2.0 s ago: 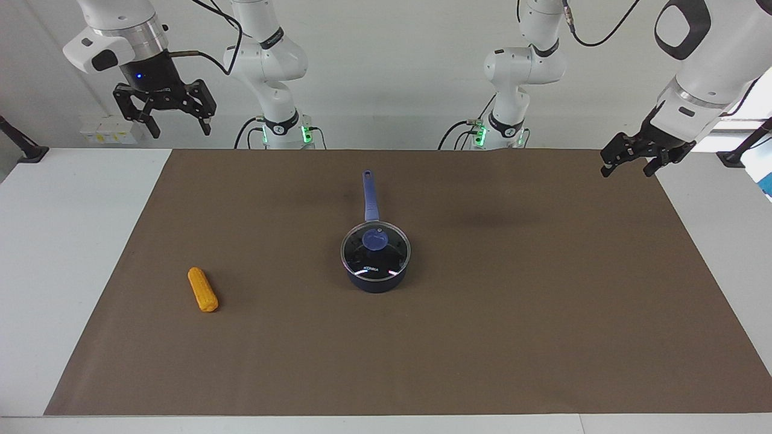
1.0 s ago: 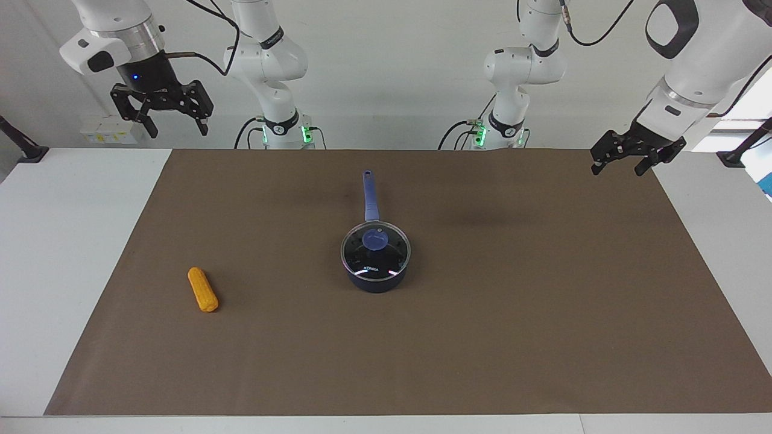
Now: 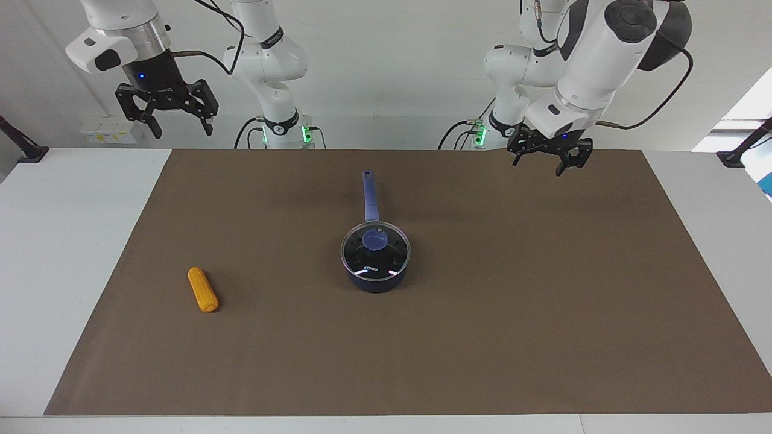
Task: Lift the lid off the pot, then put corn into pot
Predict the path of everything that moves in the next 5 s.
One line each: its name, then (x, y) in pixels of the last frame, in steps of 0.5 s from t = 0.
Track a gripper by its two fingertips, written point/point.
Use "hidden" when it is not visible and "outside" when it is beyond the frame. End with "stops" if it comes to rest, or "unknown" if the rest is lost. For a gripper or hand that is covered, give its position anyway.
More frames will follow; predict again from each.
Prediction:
glass lid with blue knob: (375, 250) (375, 250) (375, 250) (375, 250) (375, 250) (375, 250) (375, 249) (376, 246) (397, 239) (465, 255) (529, 259)
yellow corn cob: (203, 289) (203, 289) (203, 289) (203, 289) (203, 289) (203, 289) (203, 290) (201, 290) (196, 283) (221, 258) (284, 245)
robot's left gripper: (519, 163)/(559, 172) (468, 169)/(505, 183) (412, 195)/(446, 207) (373, 211)/(407, 218) (358, 232)/(392, 239) (358, 236)/(393, 243) (363, 240)/(387, 245) (361, 235)/(386, 240) (383, 225)/(409, 230) (452, 242)/(479, 247) (526, 257)/(553, 262)
robot's right gripper: (160, 135)/(208, 132) (157, 135)/(204, 133) (165, 192)/(210, 189) (182, 255)/(224, 245) (182, 280)/(216, 260) (183, 298)/(216, 277) (184, 300)/(217, 281) (196, 298)/(209, 290) (185, 290)/(199, 284) (211, 255)/(227, 251) (283, 243)/(298, 240)

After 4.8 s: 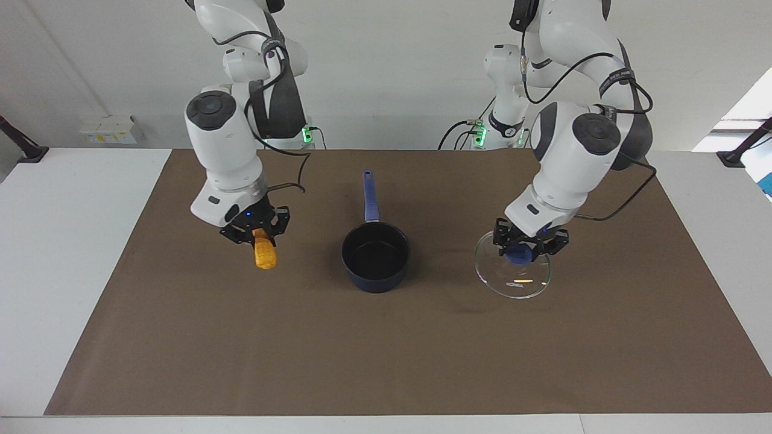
glass lid with blue knob: (513, 264) (561, 251) (589, 237) (573, 228) (566, 230) stops
yellow corn cob: (263, 247) (325, 241) (372, 240) (380, 249) (379, 255) (375, 258) (366, 263) stops
robot's left gripper: (504, 253)/(531, 258) (572, 253)/(599, 260) (586, 227)/(609, 233) (568, 220)/(590, 225) (560, 221)/(581, 225) (566, 222)/(598, 227) (577, 225)/(612, 227) (583, 210)/(621, 212) (601, 193)/(641, 194) (599, 178)/(638, 177) (597, 161)/(636, 160)
robot's right gripper: (257, 248)/(272, 244) (329, 232)/(343, 230) (364, 242)/(377, 240) (371, 249)/(383, 246) (370, 258)/(382, 256) (368, 259)/(386, 255) (347, 262)/(382, 256) (274, 239)/(315, 238) (220, 194)/(263, 193) (181, 172)/(224, 173) (175, 140)/(220, 140)

